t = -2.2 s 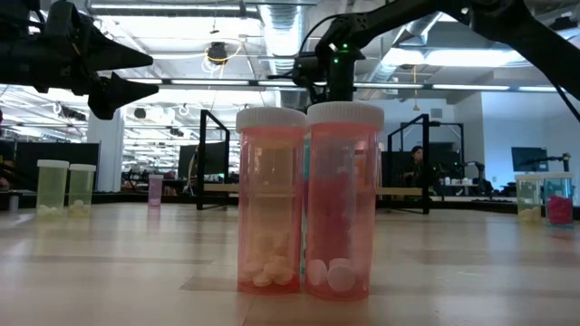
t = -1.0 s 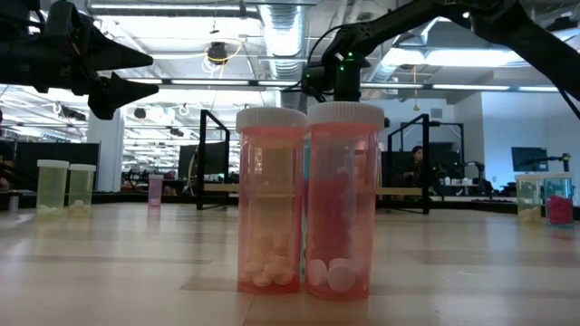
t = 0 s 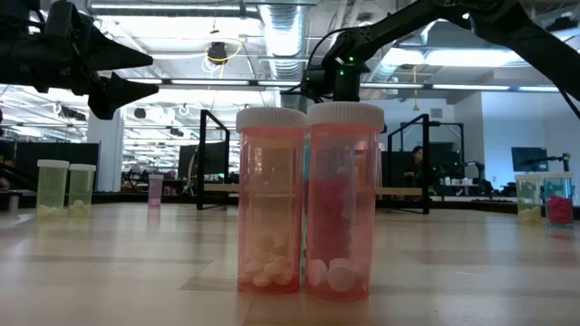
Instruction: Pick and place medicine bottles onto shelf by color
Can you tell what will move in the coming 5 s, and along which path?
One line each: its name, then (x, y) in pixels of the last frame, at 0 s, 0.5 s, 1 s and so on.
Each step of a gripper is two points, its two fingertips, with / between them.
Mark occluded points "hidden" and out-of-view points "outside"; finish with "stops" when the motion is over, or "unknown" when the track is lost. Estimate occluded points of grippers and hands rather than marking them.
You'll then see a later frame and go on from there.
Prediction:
robot's right gripper: (334, 166)/(345, 167) (332, 168)/(343, 169) (333, 168)/(344, 169) (333, 168)/(347, 170) (330, 168)/(348, 170) (339, 155)/(358, 156) (342, 126)/(360, 128) (318, 83)/(347, 92) (322, 21)/(359, 41) outside/(398, 22) outside

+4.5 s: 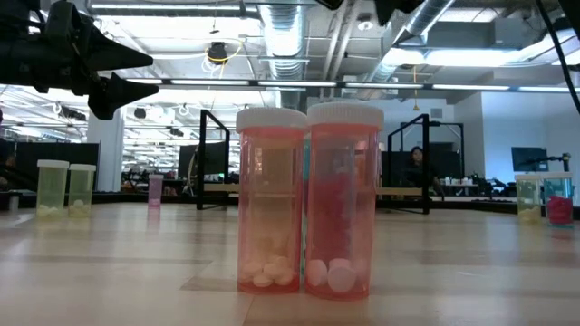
robot's right gripper: outside/(398, 22) outside outside outside outside/(446, 47) outside/(455, 63) outside/(436, 91) outside/(455, 122) (330, 97)/(457, 196) (325, 127)/(436, 196) (319, 135)/(410, 189)

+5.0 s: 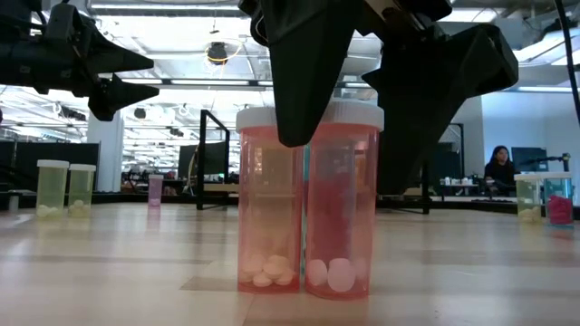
pink bottle with large white pills: (343, 200) (407, 159) (472, 119) (439, 116) (382, 122) (336, 128) hidden hidden hidden hidden hidden
robot's right gripper: (319, 135)/(410, 189) (337, 145)/(383, 173) (463, 74)/(499, 109) (410, 15)/(433, 31) (346, 88)/(365, 93) (328, 122)/(342, 125) (339, 149)/(354, 151) (331, 155)/(347, 158) (334, 167)/(350, 169) (332, 167)/(348, 169) (333, 171)/(349, 174)

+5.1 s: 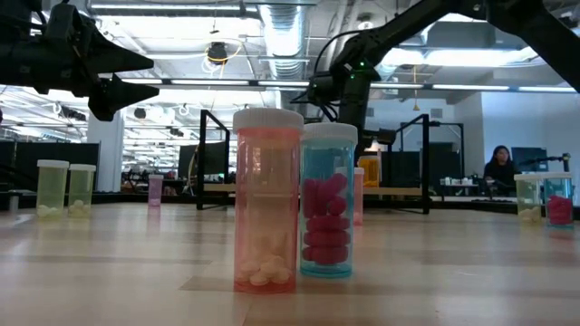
yellow pill bottle: (529, 199) (529, 199) (529, 199) (529, 199) (529, 199) (529, 199) (529, 199) (529, 199) (527, 199) (517, 194) (495, 181)
robot's right gripper: (333, 172)/(349, 175) (335, 172)/(350, 175) (330, 168)/(353, 172) (348, 140)/(378, 140) (362, 117)/(395, 116) (434, 133)/(475, 134) (493, 156)/(541, 158) (508, 190)/(561, 194) (504, 199)/(547, 204) (514, 199)/(539, 202) (493, 183)/(519, 185)

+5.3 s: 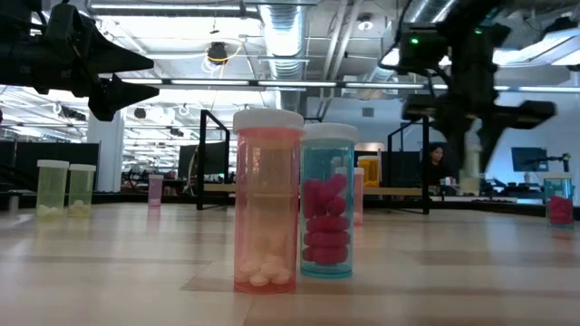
yellow pill bottle: (470, 172) (424, 161) (385, 153) (375, 159) (373, 163) (374, 166) (375, 168) (375, 169) (373, 170) stops
robot's right gripper: (460, 168)/(482, 171) (409, 153)/(429, 155) (374, 155)/(392, 155) (360, 158)/(376, 160) (375, 161)/(386, 162) (376, 162)/(382, 164) (374, 162)/(379, 164) (379, 170)/(384, 171) (374, 171)/(380, 172) (373, 171)/(378, 172) (368, 171)/(374, 172)

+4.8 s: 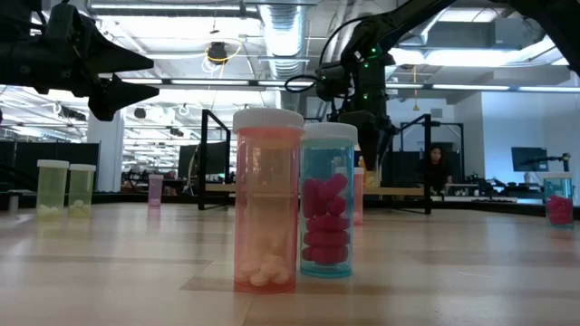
pink pill bottle: (350, 197) (350, 197) (350, 197) (350, 197) (350, 197) (350, 197) (350, 197) (350, 197) (351, 196) (356, 193) (359, 181)
robot's right gripper: (370, 171)/(376, 172) (366, 171)/(371, 172) (363, 171)/(373, 172) (369, 157)/(381, 157) (375, 125)/(393, 123) (356, 107)/(384, 112) (337, 122)/(381, 128) (332, 176)/(380, 184) (337, 183)/(374, 190) (346, 185)/(370, 189) (345, 162)/(364, 164)

